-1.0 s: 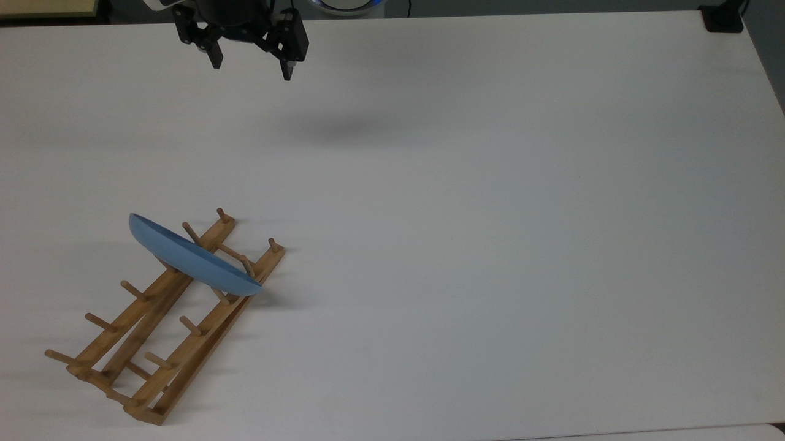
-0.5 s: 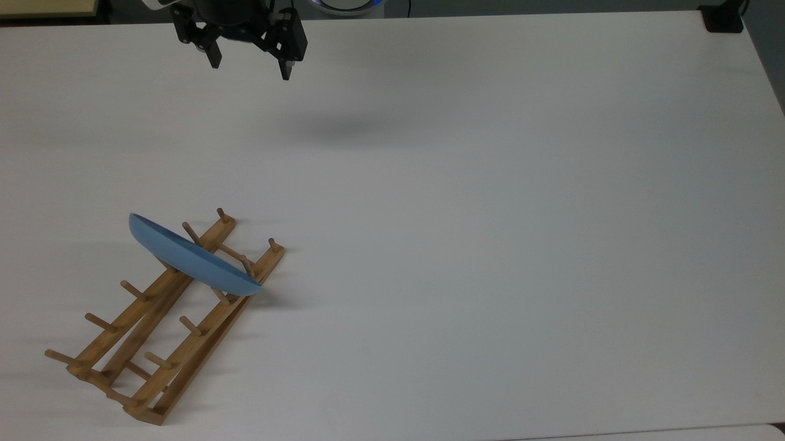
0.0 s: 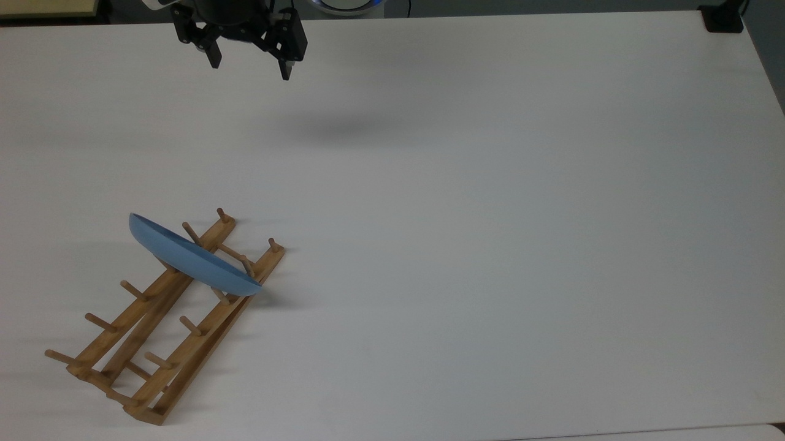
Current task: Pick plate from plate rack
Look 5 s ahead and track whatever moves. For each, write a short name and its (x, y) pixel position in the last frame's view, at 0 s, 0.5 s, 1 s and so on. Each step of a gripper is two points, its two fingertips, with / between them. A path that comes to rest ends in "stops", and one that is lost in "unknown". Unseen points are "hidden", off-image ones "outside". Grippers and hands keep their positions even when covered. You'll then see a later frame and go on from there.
blue plate: (194, 256) (194, 256) (194, 256) (194, 256) (194, 256) (194, 256) (194, 256) (186, 257) (178, 254) (172, 244) (233, 229)
gripper: (222, 66)/(285, 77) (221, 68)/(285, 78) (213, 79)/(278, 87) (169, 142)/(245, 145) (116, 192)/(190, 192) (111, 217)/(169, 212) (115, 242)/(155, 237) (131, 243)/(139, 242) (127, 241)/(133, 240) (96, 210)/(102, 210) (159, 201)/(166, 202)

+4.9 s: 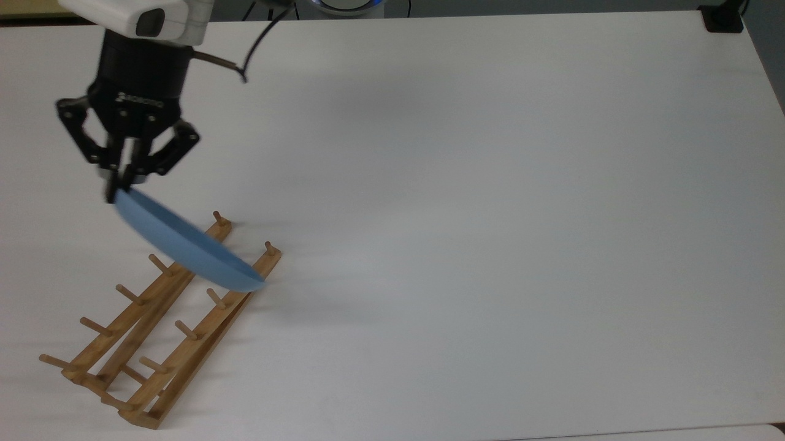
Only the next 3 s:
blue plate: (188, 240) (344, 203) (388, 162) (381, 157) stops
gripper: (112, 198)/(119, 199) (280, 188)/(285, 188) (338, 148)/(342, 148) (327, 157)/(331, 156) (294, 160)/(327, 157) (242, 105)/(303, 102) (215, 59)/(281, 59)

